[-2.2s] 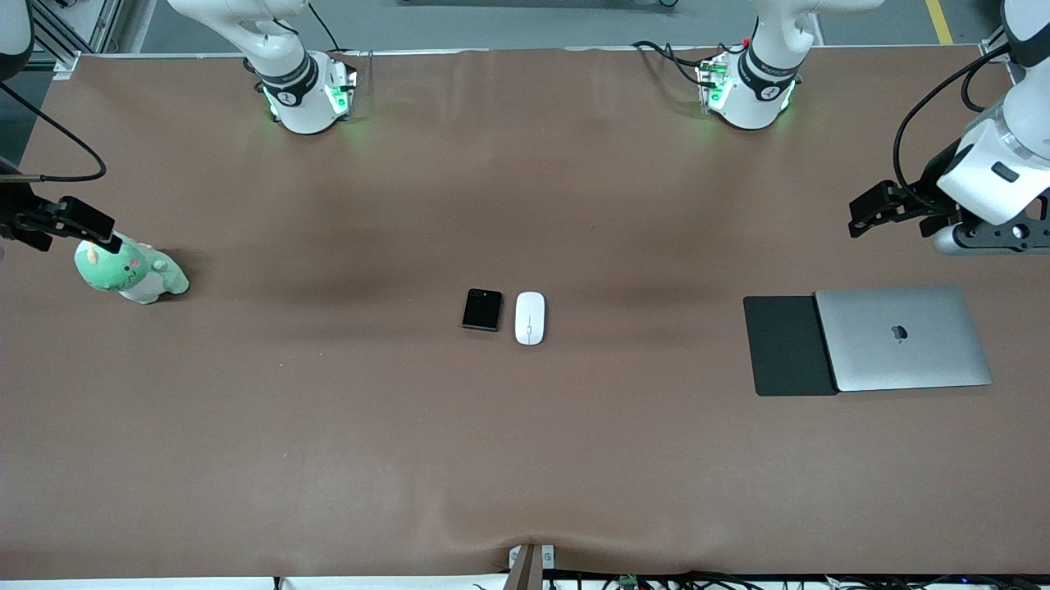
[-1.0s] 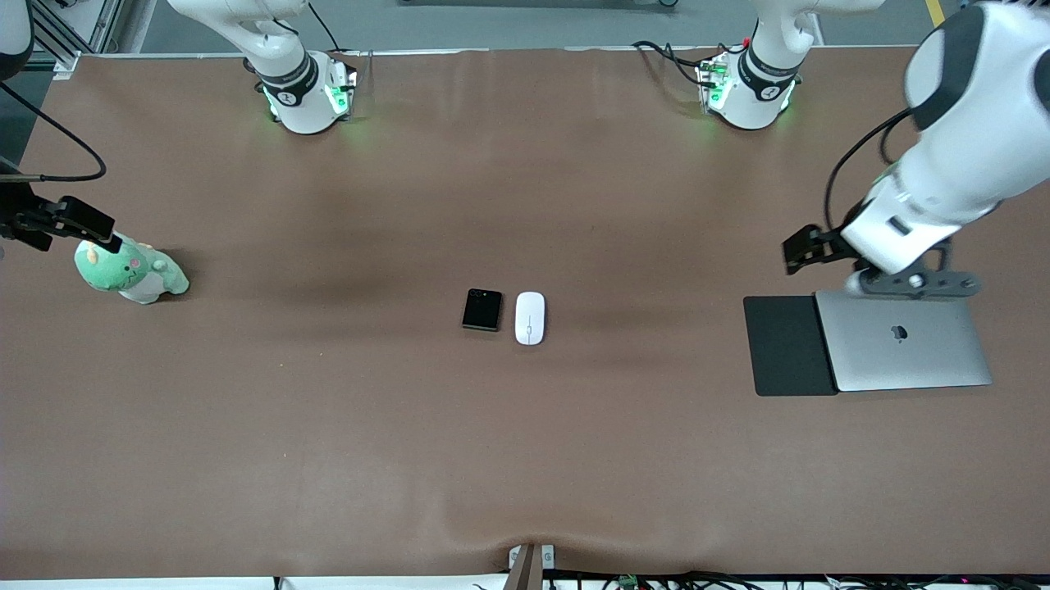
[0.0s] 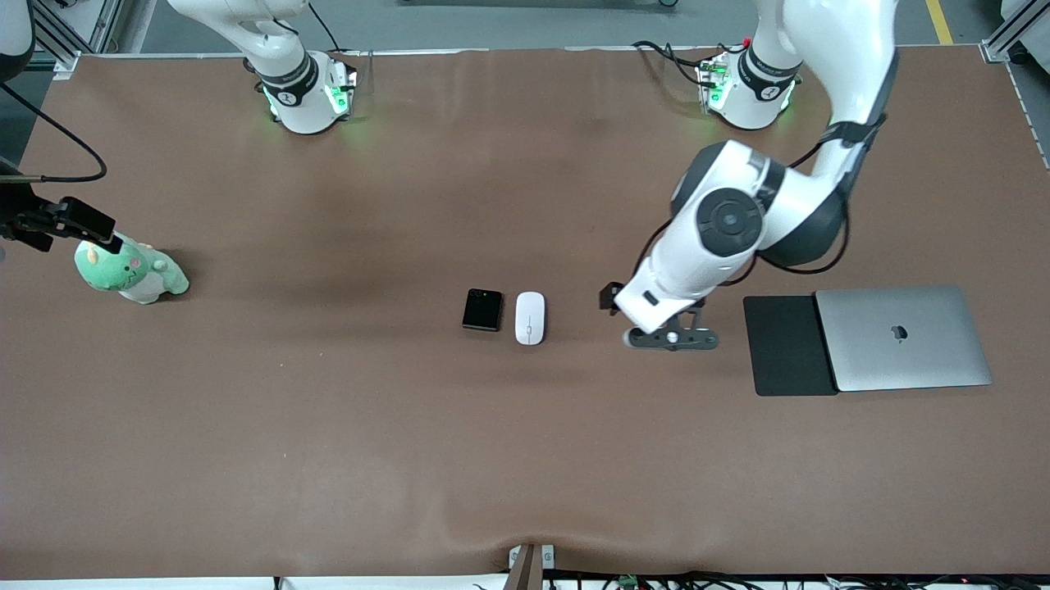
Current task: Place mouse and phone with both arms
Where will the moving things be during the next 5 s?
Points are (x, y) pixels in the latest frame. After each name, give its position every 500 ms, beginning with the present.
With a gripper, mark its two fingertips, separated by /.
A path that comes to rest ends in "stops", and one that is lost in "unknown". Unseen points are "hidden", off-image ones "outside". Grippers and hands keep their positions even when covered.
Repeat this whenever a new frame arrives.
robot's left gripper: (611, 311)/(662, 313) (570, 320)/(618, 322) (539, 328)/(584, 328) (524, 337)/(568, 337) (509, 335)/(551, 334) (504, 328)/(546, 327) (513, 331)/(539, 330) (538, 324)/(564, 322) (601, 331)/(630, 328) (659, 343)/(688, 337) (710, 346)/(739, 341)
robot's right gripper: (53, 246)/(118, 248) (53, 246)/(118, 248) (54, 246)/(118, 248) (53, 246)/(118, 248) (59, 249)/(123, 250) (120, 268)/(180, 264) (213, 297)/(265, 292) (339, 294)/(391, 293) (408, 296)/(456, 299) (440, 301)/(483, 308) (462, 304)/(503, 310)

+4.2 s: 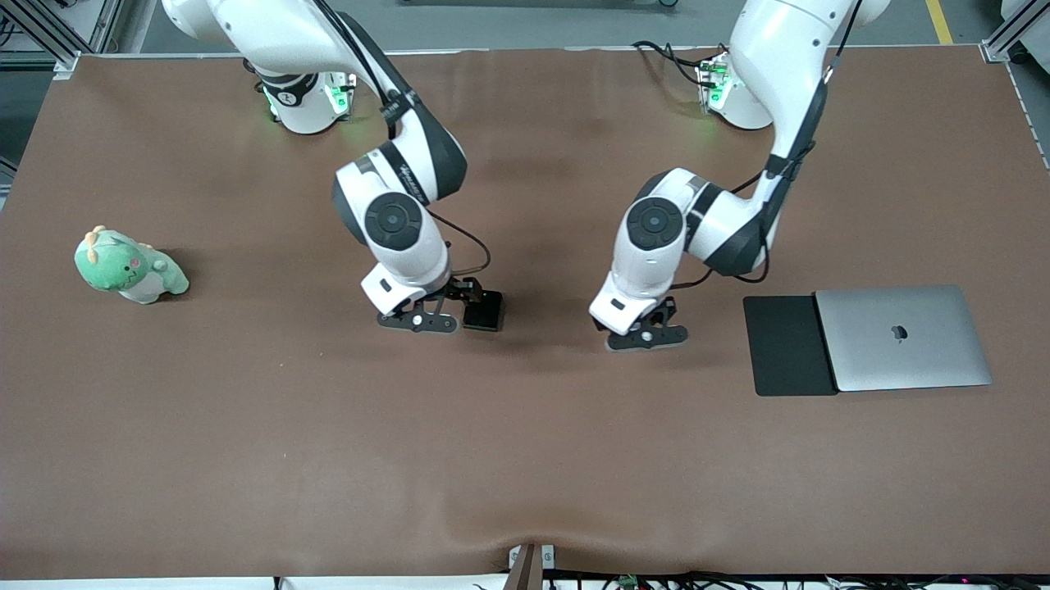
white computer mouse: hidden hidden hidden (757, 320) (794, 323) (793, 334) (786, 339) stops
small black phone: (482, 310) (482, 310) (482, 310) (482, 310) (466, 311) (368, 315) (250, 305) (202, 291) (214, 281) (225, 279) (235, 277)
robot's left gripper: (615, 332)/(643, 329) (675, 345)/(704, 340) (724, 345)/(753, 340) (750, 338)/(779, 332) (788, 343)/(817, 338) (787, 351)/(814, 348) (768, 355)/(800, 353) (762, 362)/(806, 361) (761, 351)/(811, 352) (776, 304)/(832, 301) (808, 246)/(872, 243)
robot's right gripper: (419, 295)/(465, 299) (450, 301)/(493, 308) (462, 307)/(503, 313) (464, 308)/(504, 314) (454, 305)/(488, 312) (353, 309)/(393, 319) (196, 301)/(239, 308) (185, 290)/(224, 294) (193, 276)/(227, 280) (202, 274)/(234, 278) (219, 275)/(250, 279)

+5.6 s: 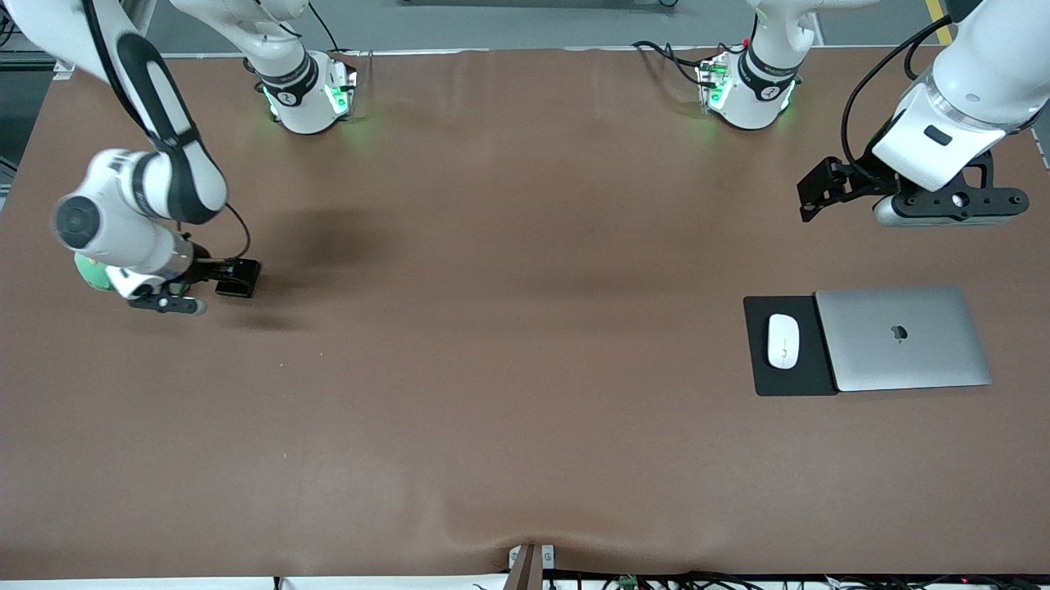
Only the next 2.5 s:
robot's left gripper: (805, 217)/(872, 216) (806, 215)/(873, 215) (798, 208)/(866, 209) (818, 211)/(885, 210) (830, 214)/(897, 212) (842, 216)/(909, 213)
robot's right gripper: (208, 276)/(249, 280) (125, 269)/(178, 272) (74, 249)/(135, 251) (55, 241)/(119, 244) (56, 241)/(119, 244) (40, 237)/(105, 240)

